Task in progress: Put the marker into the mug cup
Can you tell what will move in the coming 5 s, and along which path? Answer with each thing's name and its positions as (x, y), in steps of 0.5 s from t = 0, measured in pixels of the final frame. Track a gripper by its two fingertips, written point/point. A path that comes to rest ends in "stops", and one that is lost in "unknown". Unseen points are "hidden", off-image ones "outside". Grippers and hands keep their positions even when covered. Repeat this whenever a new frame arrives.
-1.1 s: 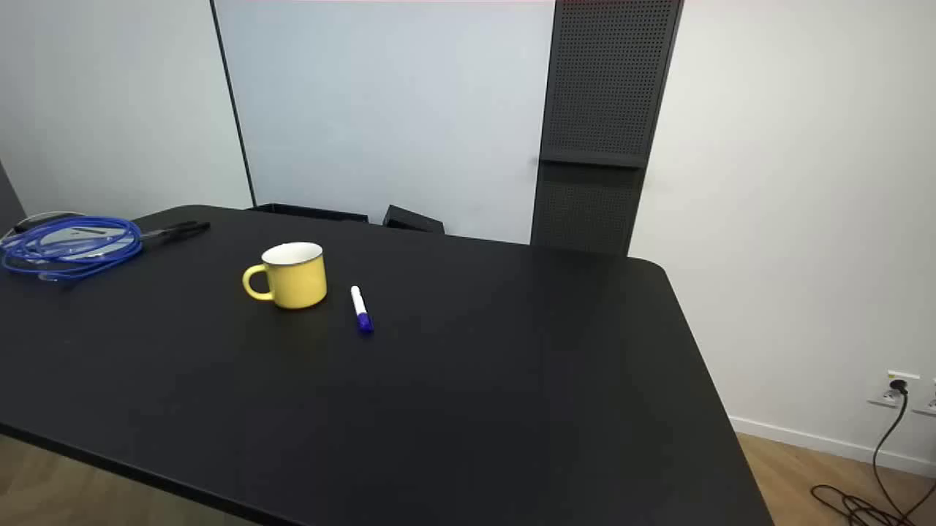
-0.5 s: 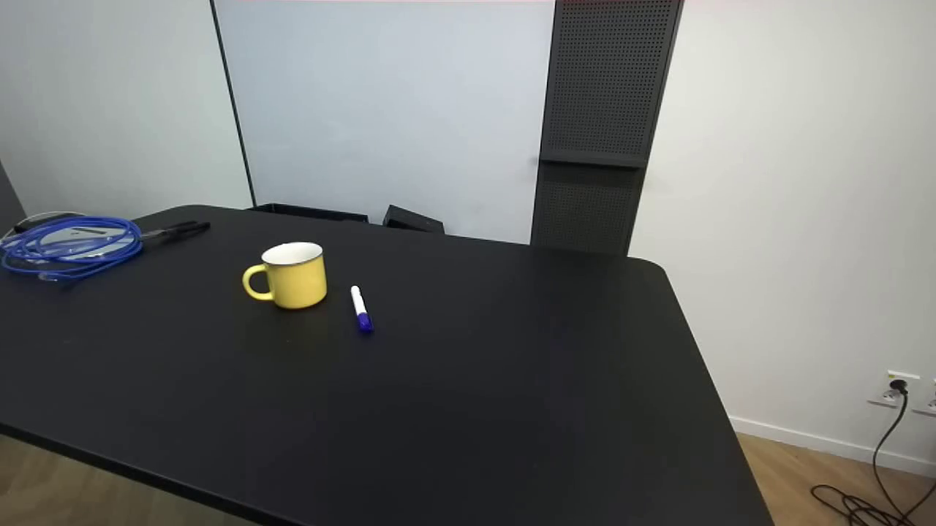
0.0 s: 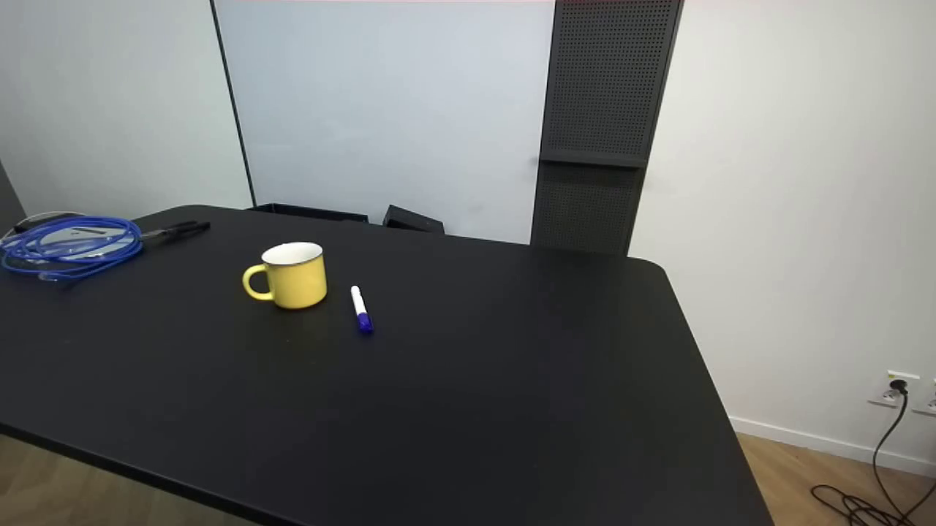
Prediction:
gripper: outside (386, 65)/(283, 67) (401, 144)/(312, 154) (405, 146)/(323, 158) (383, 177)/(316, 191) (370, 234)/(308, 247) (380, 262)/(323, 276) (380, 268)/(324, 282) (393, 290)/(338, 306) (387, 303)/(336, 318) (372, 313)/(346, 321)

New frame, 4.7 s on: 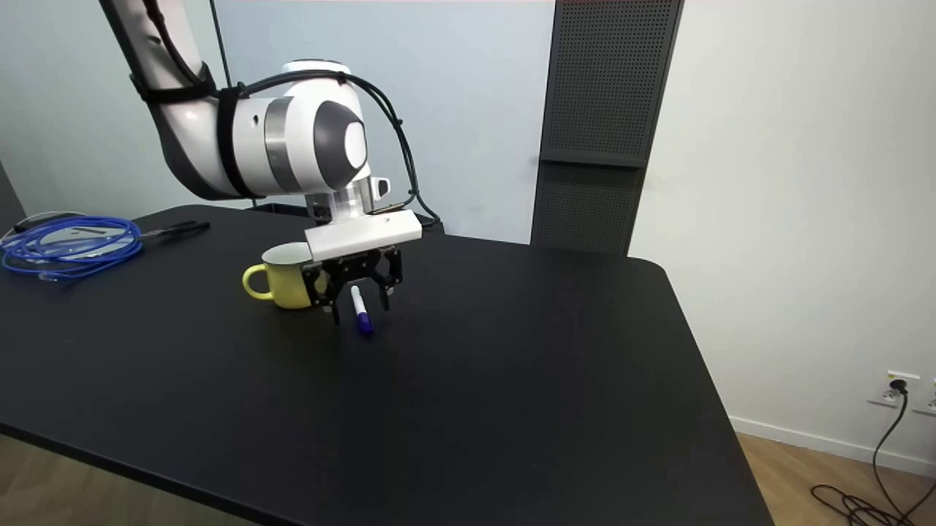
white marker with blue cap: (361, 310) (362, 297) (362, 284) (356, 262) (328, 215) (322, 225) (316, 235) (309, 241) stops
gripper: (383, 308)/(338, 322) (366, 313)/(350, 318) (366, 309)/(356, 312) (363, 261)/(352, 264) (330, 210)/(318, 212) (316, 213)/(304, 215) (323, 240)/(312, 242) (317, 245)/(306, 246) (314, 247)/(303, 248) (309, 241)/(298, 243) (316, 247)/(306, 249)

